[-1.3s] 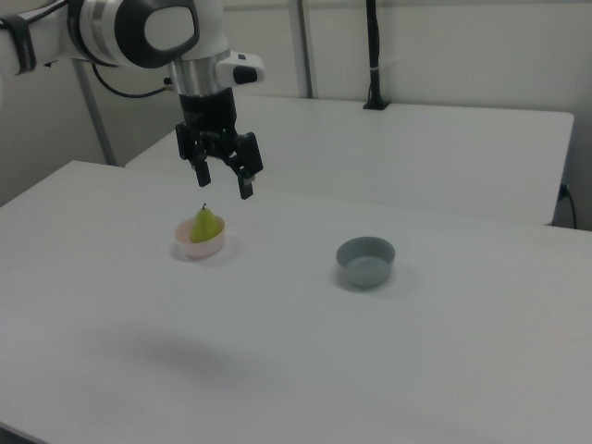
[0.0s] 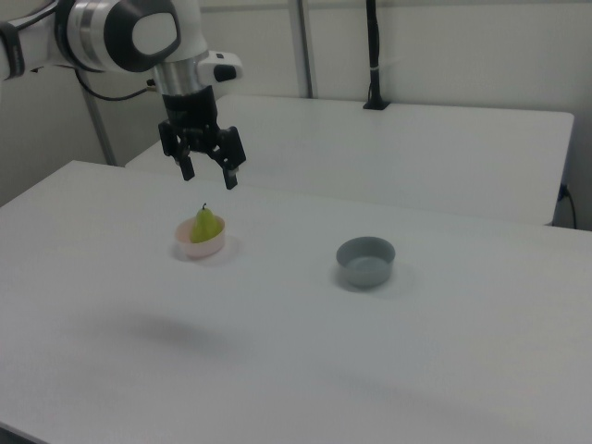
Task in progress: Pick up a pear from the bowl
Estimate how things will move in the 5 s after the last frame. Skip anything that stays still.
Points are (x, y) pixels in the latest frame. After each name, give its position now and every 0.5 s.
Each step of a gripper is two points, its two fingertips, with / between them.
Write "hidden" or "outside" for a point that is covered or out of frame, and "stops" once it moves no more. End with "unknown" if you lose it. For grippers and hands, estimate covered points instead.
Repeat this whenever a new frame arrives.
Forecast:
green pear: (205, 228) (205, 228) (205, 228) (205, 228) (205, 228) (205, 228) (205, 228) (204, 228) (204, 228) (207, 210) (213, 182)
gripper: (232, 188)/(193, 180) (202, 168)/(162, 163) (185, 158)/(149, 153) (196, 178)/(161, 173) (205, 214)/(172, 209) (216, 225)/(184, 221) (215, 233)/(183, 231) (218, 234)/(189, 233) (218, 233)/(194, 233) (216, 205)/(193, 204) (219, 156)/(194, 155)

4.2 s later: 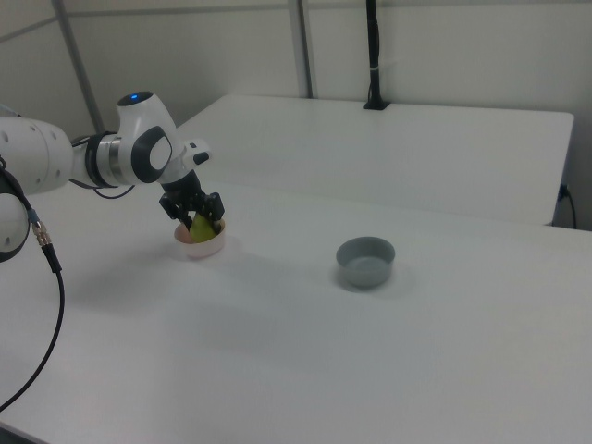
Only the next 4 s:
green pear: (204, 228) (210, 200) (216, 172) (232, 178) (246, 210) (248, 243) (251, 273) (251, 280) (252, 286)
gripper: (218, 231)/(194, 231) (215, 181)/(191, 181) (224, 156)/(198, 155) (255, 180)/(226, 179) (259, 219)/(228, 217) (261, 254)/(231, 252) (268, 279)/(239, 279) (270, 285)/(237, 285) (274, 266)/(235, 267)

